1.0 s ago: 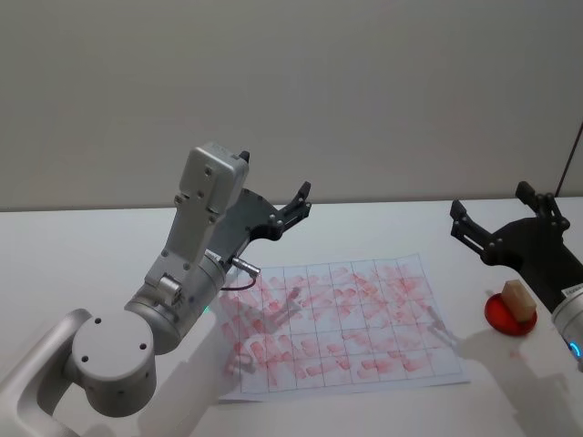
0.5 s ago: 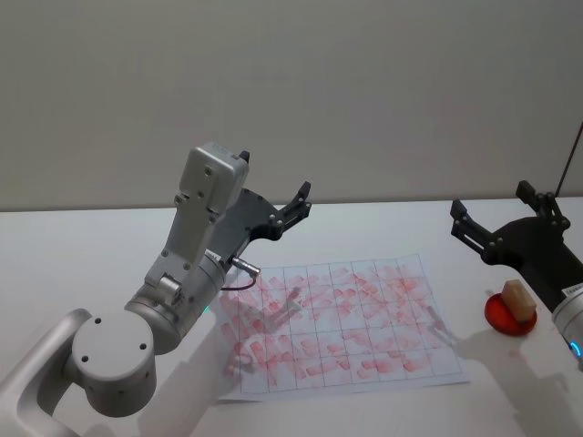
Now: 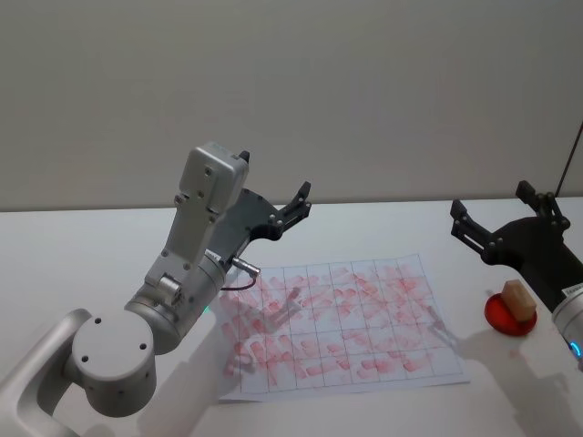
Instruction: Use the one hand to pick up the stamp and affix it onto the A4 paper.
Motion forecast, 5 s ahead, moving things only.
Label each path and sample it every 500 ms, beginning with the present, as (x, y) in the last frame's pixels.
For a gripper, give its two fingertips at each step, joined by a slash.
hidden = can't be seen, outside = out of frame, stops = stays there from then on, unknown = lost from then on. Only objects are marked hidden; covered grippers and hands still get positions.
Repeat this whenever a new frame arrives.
wooden block stamp: (518, 300) (518, 300) (518, 300) (518, 300) (518, 300) (518, 300) (518, 300) (520, 300) (511, 287) (480, 257) (420, 261)
robot's right gripper: (455, 209)/(516, 190) (458, 216)/(520, 198) (471, 243)/(534, 229) (498, 283)/(562, 273) (506, 299)/(568, 290) (502, 306)/(562, 296) (505, 305)/(547, 297) (517, 303)/(533, 301) (515, 296)/(528, 294) (481, 262)/(493, 258) (417, 263)/(428, 259)

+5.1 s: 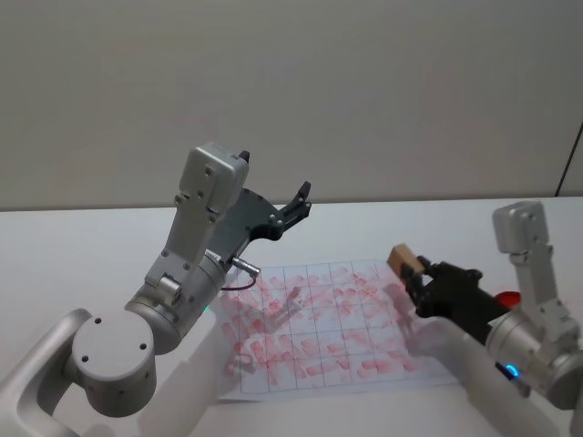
wooden block stamp: (406, 264) (378, 299) (374, 298) (395, 281) (450, 273) (516, 275) (527, 274) (520, 282) (519, 285) (522, 293) (523, 298)
robot's right gripper: (405, 269)/(416, 265) (376, 306)/(386, 301) (370, 309)/(380, 304) (387, 283)/(397, 277) (446, 285)/(458, 281) (511, 282)/(524, 279) (522, 281)/(535, 278) (516, 288)/(529, 285) (515, 290)/(528, 287) (504, 292)/(536, 284) (493, 296)/(549, 282)

